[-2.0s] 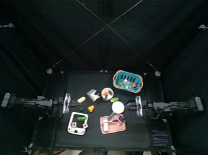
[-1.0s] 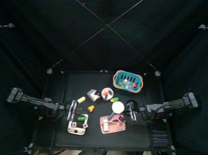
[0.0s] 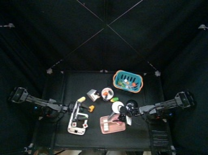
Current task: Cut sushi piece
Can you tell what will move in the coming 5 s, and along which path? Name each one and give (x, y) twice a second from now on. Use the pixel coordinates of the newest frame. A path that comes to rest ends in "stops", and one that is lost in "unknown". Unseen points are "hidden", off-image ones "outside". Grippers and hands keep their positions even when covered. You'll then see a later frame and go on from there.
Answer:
robot's left gripper: (86, 114) (90, 117) (94, 121) (98, 124) (98, 124) (100, 123) (99, 123) (101, 126) (101, 125) (102, 122) (103, 125)

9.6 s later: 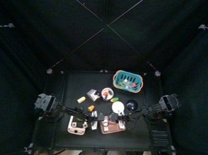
robot's left gripper: (101, 122) (100, 122) (100, 123) (100, 123) (101, 122) (101, 122) (99, 125) (99, 128) stops

